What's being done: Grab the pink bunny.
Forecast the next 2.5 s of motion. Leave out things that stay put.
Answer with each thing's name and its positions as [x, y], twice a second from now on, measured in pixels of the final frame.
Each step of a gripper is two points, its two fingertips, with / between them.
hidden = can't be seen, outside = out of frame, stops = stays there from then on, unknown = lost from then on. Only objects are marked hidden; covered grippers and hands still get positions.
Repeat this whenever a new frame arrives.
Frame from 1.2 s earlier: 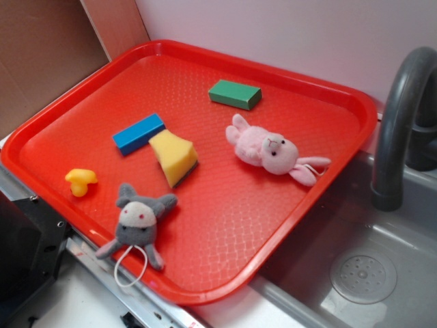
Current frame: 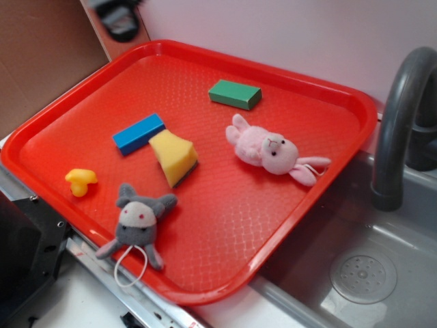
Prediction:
pink plush bunny: [272, 150] [272, 150] [272, 150] [271, 151] [252, 142] [209, 91]
black robot gripper: [123, 38]/[143, 5] [184, 94]/[204, 57] [244, 150]/[265, 109] [257, 183]/[281, 139] [252, 180]/[272, 141] [229, 124]/[240, 92]

